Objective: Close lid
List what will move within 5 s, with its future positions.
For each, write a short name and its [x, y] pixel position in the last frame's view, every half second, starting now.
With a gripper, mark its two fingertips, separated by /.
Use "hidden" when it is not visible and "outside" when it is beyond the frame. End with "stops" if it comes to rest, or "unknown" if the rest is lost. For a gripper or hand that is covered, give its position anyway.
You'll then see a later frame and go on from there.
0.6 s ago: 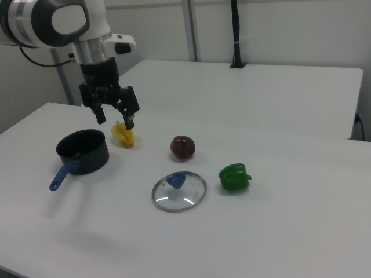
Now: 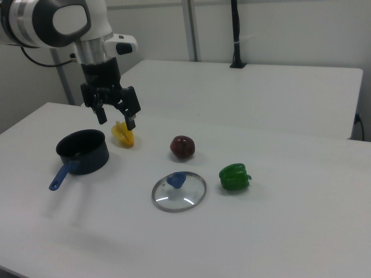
glass lid with blue knob: [179, 191] [179, 191] [179, 191] [179, 191] [179, 191] [179, 191] [179, 190] [180, 188] [162, 175] [132, 155] [102, 135]
black robot gripper: [103, 123]/[131, 129] [121, 138]/[148, 145] [139, 152]/[164, 161] [153, 164]/[175, 173] [160, 170]/[179, 179] [167, 176]/[182, 185] [170, 178]/[183, 187] [171, 177]/[182, 185] [153, 165]/[164, 171] [123, 146]/[134, 150] [93, 126]/[105, 129]

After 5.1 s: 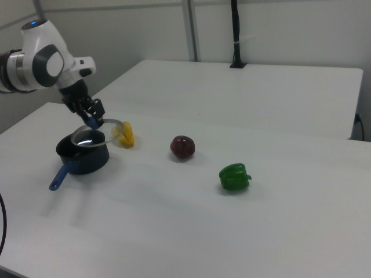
glass lid with blue knob: [97, 132] [89, 135] [82, 138] [78, 140] stops
black robot gripper: [88, 123]/[100, 126] [79, 126]/[91, 128] [71, 129]/[83, 130] [67, 130]/[79, 131] [66, 131]/[79, 132] [66, 131]/[79, 132] [67, 131]/[79, 132] [68, 130]/[80, 132] [68, 132]/[81, 132] [69, 134]/[82, 134] [70, 135]/[91, 135]

